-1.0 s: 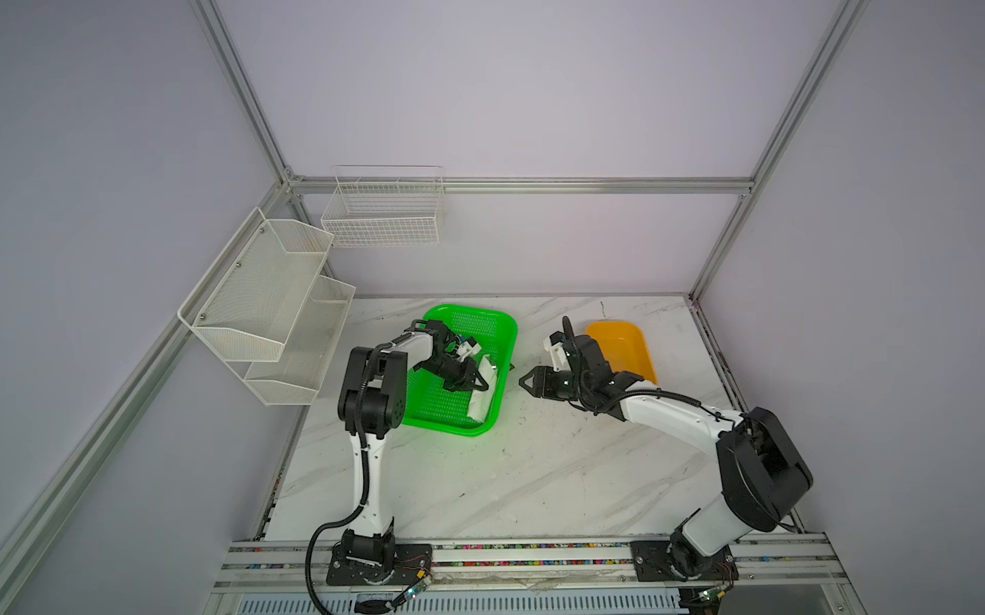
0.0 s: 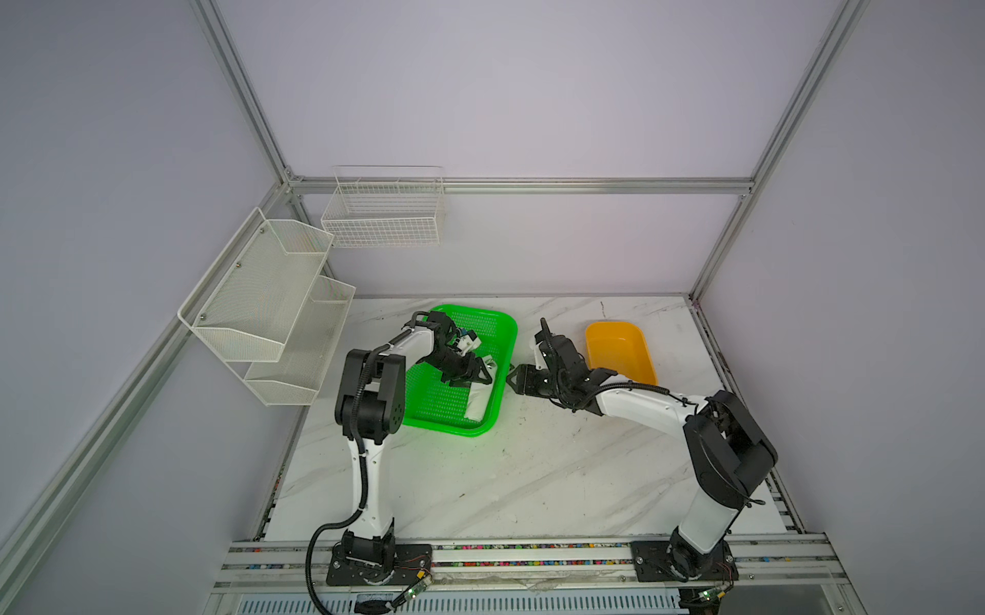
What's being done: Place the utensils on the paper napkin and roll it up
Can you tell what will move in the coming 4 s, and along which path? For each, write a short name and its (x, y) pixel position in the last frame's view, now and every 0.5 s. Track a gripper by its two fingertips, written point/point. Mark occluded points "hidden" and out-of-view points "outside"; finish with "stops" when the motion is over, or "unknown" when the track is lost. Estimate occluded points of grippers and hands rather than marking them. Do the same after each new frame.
robot's left gripper: (477, 385)/(491, 381) (471, 371)/(483, 369) (475, 376)/(481, 375) (466, 354)/(481, 352) (385, 374)/(426, 368) (356, 402)/(398, 390) (370, 380)/(409, 374) stops
robot's right gripper: (506, 379)/(520, 382) (506, 377)/(521, 380) (507, 377)/(521, 380) (529, 359)/(547, 361) (660, 352)/(699, 370) (652, 368)/(691, 380) (632, 361)/(669, 366) (623, 359)/(658, 361) (628, 349)/(665, 354)

